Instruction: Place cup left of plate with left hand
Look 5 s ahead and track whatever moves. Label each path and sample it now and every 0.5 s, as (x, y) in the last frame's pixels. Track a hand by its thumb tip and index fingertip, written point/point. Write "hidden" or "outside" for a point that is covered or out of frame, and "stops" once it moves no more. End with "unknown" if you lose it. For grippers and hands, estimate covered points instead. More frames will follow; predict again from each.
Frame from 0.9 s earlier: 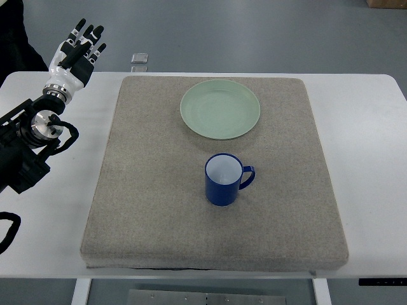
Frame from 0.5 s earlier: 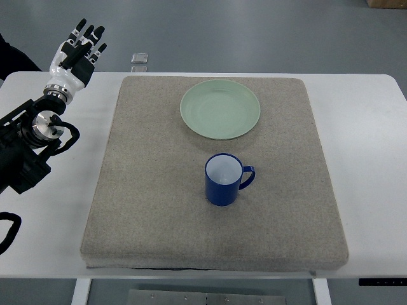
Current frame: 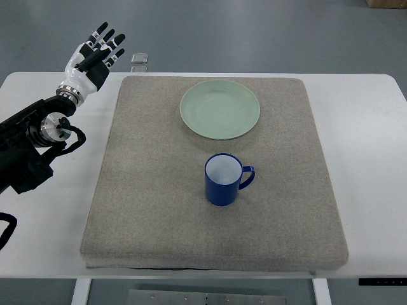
blue mug with white interior: (226, 179) (226, 179) (226, 179) (226, 179) (226, 179) (226, 179) (226, 179) (226, 179) (226, 179) (226, 179) (223, 161)
black and white robot hand: (123, 36)/(106, 23) (143, 74)/(141, 41) (157, 120)/(169, 77) (176, 157)/(194, 113) (197, 177)/(214, 132) (209, 184)/(226, 140) (218, 189)/(235, 144) (225, 194)/(243, 147) (228, 198)/(246, 151) (229, 192)/(245, 158) (228, 171)/(241, 140)

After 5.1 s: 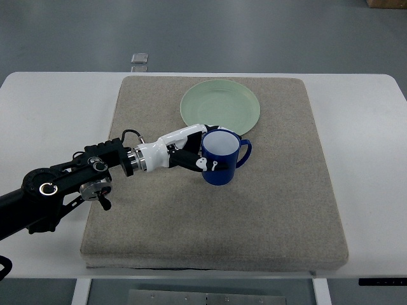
blue mug with white interior: (223, 157) (172, 99) (129, 91) (124, 85) (125, 92) (125, 100) stops
black and white robot hand: (228, 167)/(240, 137) (182, 103)/(181, 75) (141, 90)/(131, 66) (136, 85)/(123, 59) (138, 93)/(123, 68) (140, 100)/(123, 76) (136, 93)/(118, 66) (132, 87)/(113, 56) (128, 80)/(108, 45) (105, 34)/(78, 2) (95, 5)/(70, 0)

